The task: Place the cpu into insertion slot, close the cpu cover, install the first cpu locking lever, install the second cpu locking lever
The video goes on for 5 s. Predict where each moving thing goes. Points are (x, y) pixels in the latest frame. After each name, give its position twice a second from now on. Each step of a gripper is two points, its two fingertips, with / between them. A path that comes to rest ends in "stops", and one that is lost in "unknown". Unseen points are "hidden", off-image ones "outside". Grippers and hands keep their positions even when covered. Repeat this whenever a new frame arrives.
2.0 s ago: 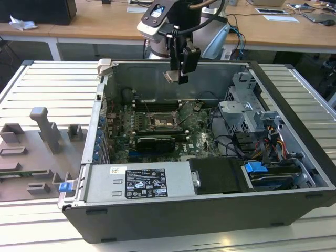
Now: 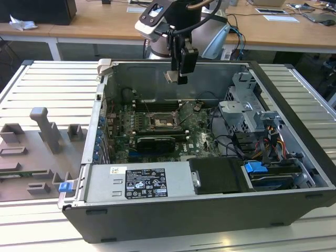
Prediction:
silver CPU chip: (175, 77) (176, 77) (176, 77) (176, 78) (176, 78) (176, 79) (176, 82) (174, 85) (171, 89) (169, 91) (167, 93)
gripper: (182, 85)/(176, 74) (182, 86)/(176, 74) (181, 86)/(177, 75) (181, 87)/(177, 76) (180, 89)/(178, 77) (180, 90)/(178, 78) (179, 91)/(177, 80) (178, 95)/(176, 83) (174, 98)/(172, 87) (172, 100)/(170, 88) (169, 103)/(166, 92)

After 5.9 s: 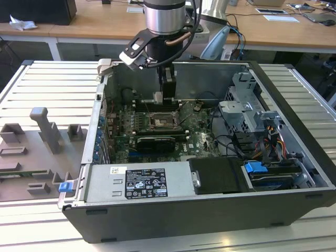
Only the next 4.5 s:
silver CPU chip: (164, 98) (164, 99) (164, 100) (164, 105) (163, 106) (163, 108) (163, 110) (163, 113) (163, 116) (163, 119)
gripper: (167, 107)/(165, 95) (167, 108)/(165, 96) (167, 109)/(165, 97) (167, 113)/(164, 102) (167, 115)/(164, 103) (166, 116)/(164, 105) (166, 118)/(164, 107) (165, 121)/(164, 110) (165, 124)/(164, 113) (165, 126)/(163, 115)

